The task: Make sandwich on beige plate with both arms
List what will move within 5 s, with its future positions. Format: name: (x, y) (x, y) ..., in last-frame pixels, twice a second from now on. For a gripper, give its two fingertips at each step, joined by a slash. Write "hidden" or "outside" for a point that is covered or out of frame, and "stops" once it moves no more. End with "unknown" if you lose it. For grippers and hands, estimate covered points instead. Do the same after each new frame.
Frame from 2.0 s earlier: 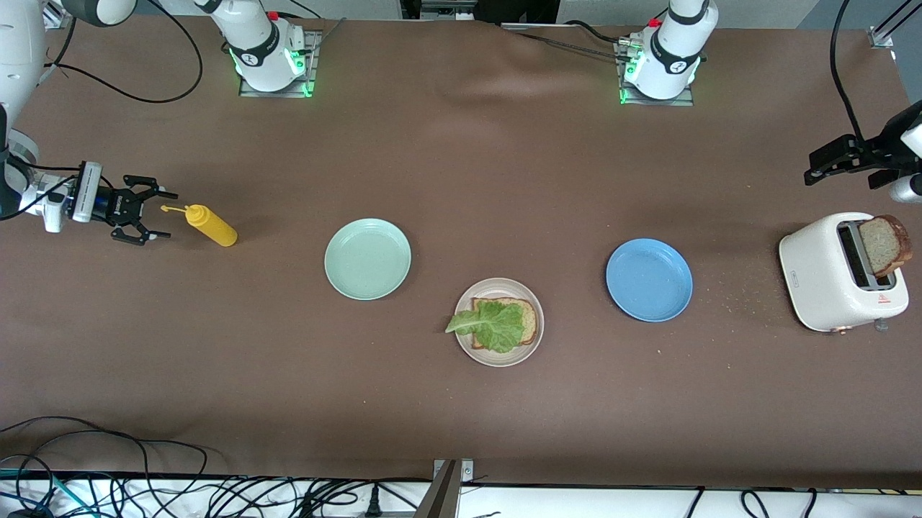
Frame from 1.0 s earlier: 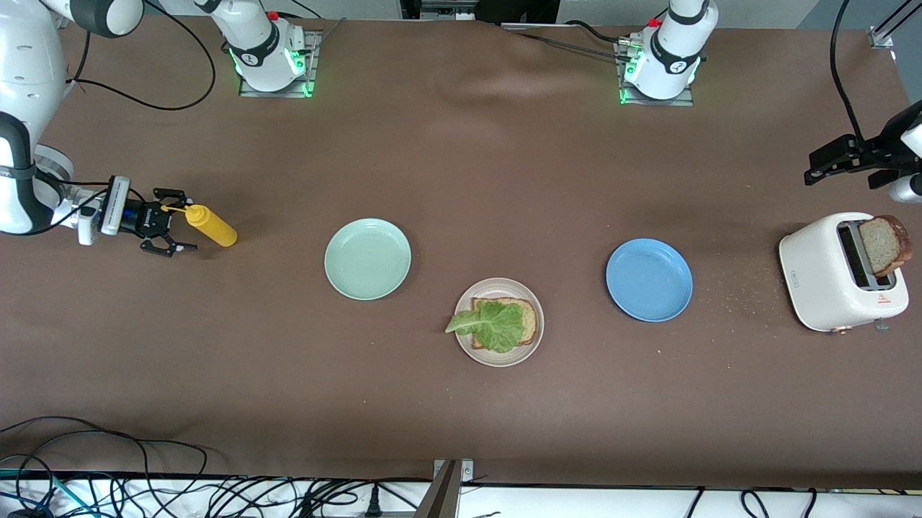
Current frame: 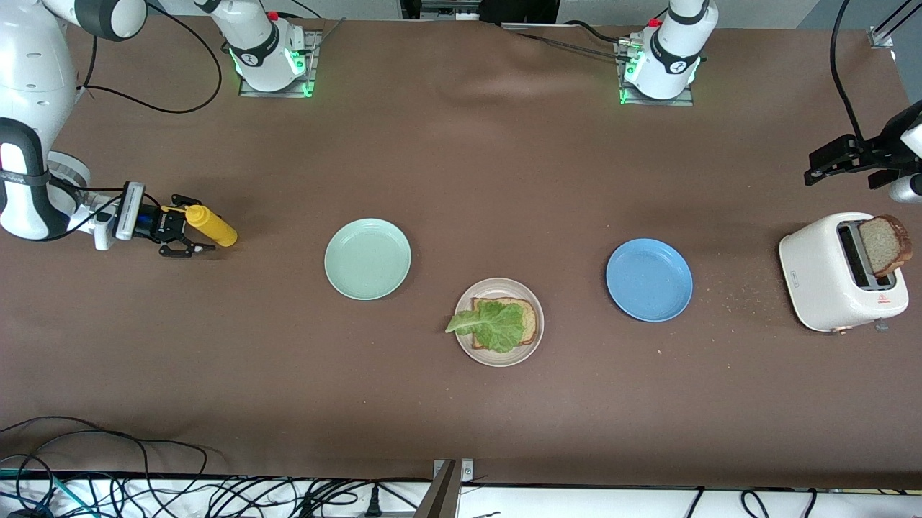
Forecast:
yellow mustard bottle: (210, 224) (210, 240) (223, 275) (244, 310) (283, 331) (329, 329) (367, 318) (387, 307) (395, 303) (399, 302) (404, 301)
robot's right gripper: (215, 246)/(220, 219) (218, 246)/(220, 234) (229, 281)/(230, 276) (247, 313)/(249, 309) (285, 333)/(288, 328) (322, 330)/(325, 326) (353, 318)/(356, 314) (368, 306)/(371, 302) (375, 301)/(378, 298) (388, 298)/(390, 294) (393, 297)/(394, 294)

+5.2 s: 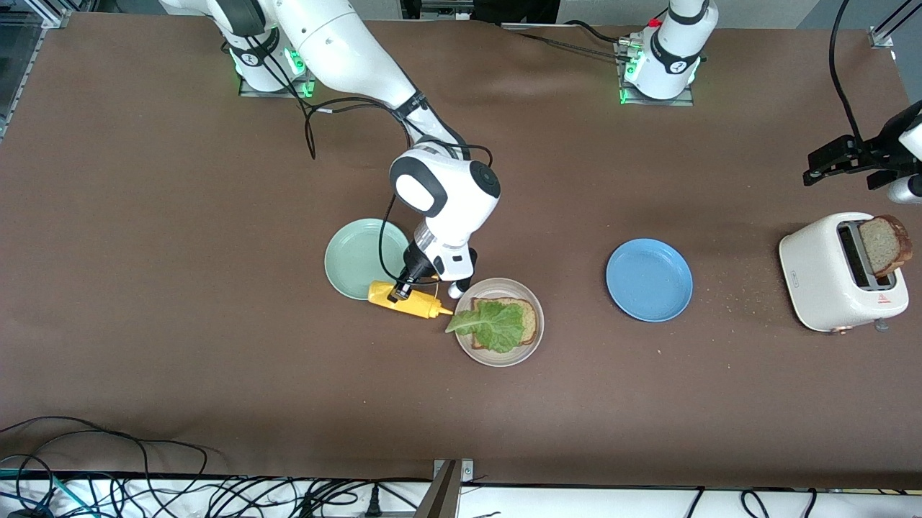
yellow mustard bottle: (406, 301) (372, 315) (306, 323) (244, 310) (216, 290) (216, 268) (227, 249) (229, 241) (230, 236) stops
robot's right gripper: (390, 300)/(392, 297) (354, 310)/(357, 307) (270, 312)/(274, 307) (229, 303)/(232, 298) (214, 288)/(216, 283) (221, 270)/(222, 265) (234, 250)/(235, 246) (244, 243)/(245, 239) (242, 238)/(243, 234) (240, 238)/(241, 234) (237, 245)/(241, 228)

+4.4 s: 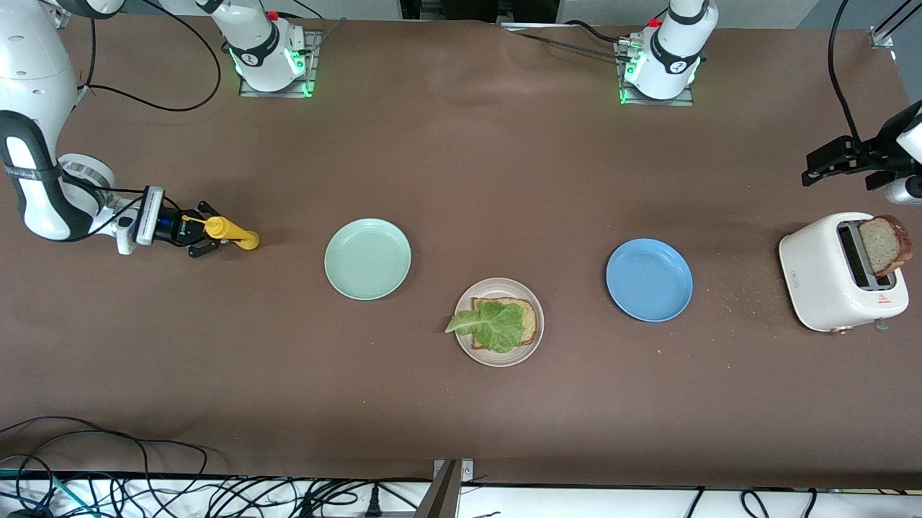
robot's left gripper: (806, 180)/(865, 183) (806, 180)/(865, 183) (806, 180)/(865, 183) (805, 180)/(865, 183) (806, 180)/(865, 183) (806, 180)/(865, 183) (819, 189)/(876, 189) (861, 217)/(910, 206) (893, 227)/outside (912, 232)/outside (907, 245)/outside
robot's right gripper: (240, 238)/(241, 233) (238, 243)/(241, 229) (222, 249)/(227, 226) (171, 245)/(176, 221) (86, 262)/(97, 224) (38, 244)/(65, 207) (17, 215)/(68, 195) (38, 204)/(94, 203) (65, 208)/(118, 215) (72, 209)/(124, 217) (72, 209)/(124, 217)

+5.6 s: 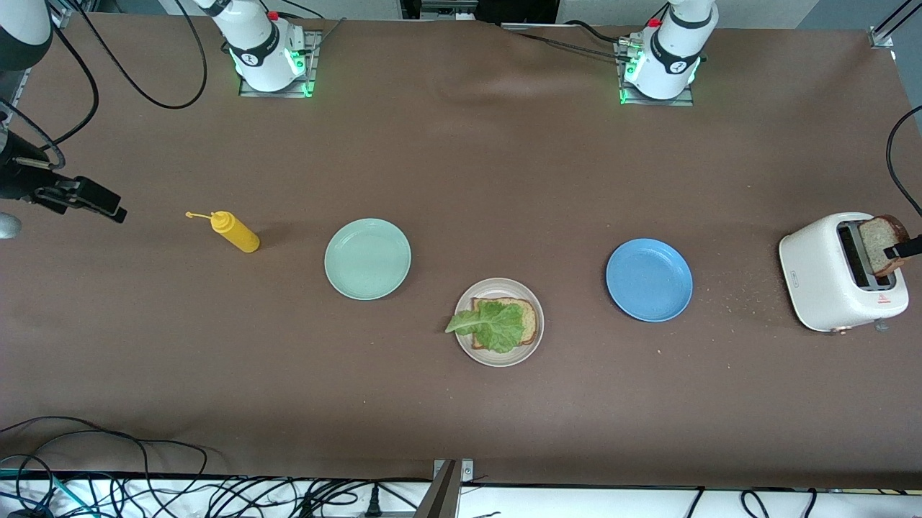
brown-crusted bread slice: (882, 248) (884, 246) (887, 245) (858, 237) (747, 255) (629, 285) (564, 310) (510, 328) (501, 319) (496, 319) (503, 323)
robot's left gripper: (890, 254)/outside (890, 246)/(910, 241) (890, 242)/(896, 241) (895, 226)/(899, 226) (774, 247)/(776, 248) (649, 291)/(649, 292) (558, 320)/(559, 320) (531, 323)/(532, 324) (523, 315)/(524, 315) (514, 316)/(516, 317) (531, 316)/(542, 326)

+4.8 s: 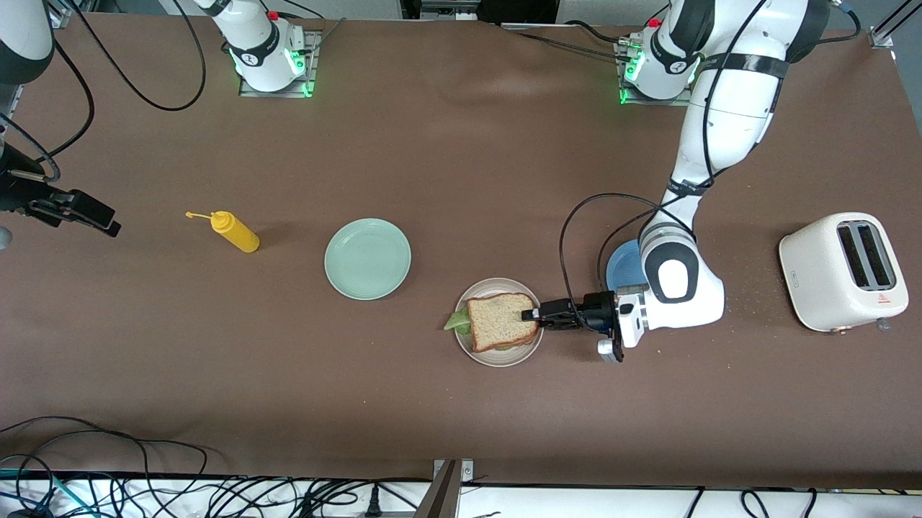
robot's left gripper: (521, 317)/(529, 323) (546, 323)/(560, 333) (602, 327)/(628, 331) (665, 307)/(707, 310) (706, 293)/(753, 293) (733, 278)/(781, 275) (772, 261)/(822, 258) (786, 251)/(839, 249) (768, 242)/(818, 241) (783, 214)/(837, 218) (808, 186)/(870, 191)
robot's right gripper: (61, 222)/(113, 231) (60, 222)/(113, 232) (58, 222)/(111, 232) (57, 222)/(110, 232) (56, 222)/(108, 232) (55, 222)/(108, 232) (55, 222)/(108, 232) (55, 222)/(108, 232) (53, 221)/(106, 231) (50, 221)/(102, 232) (39, 221)/(92, 233)

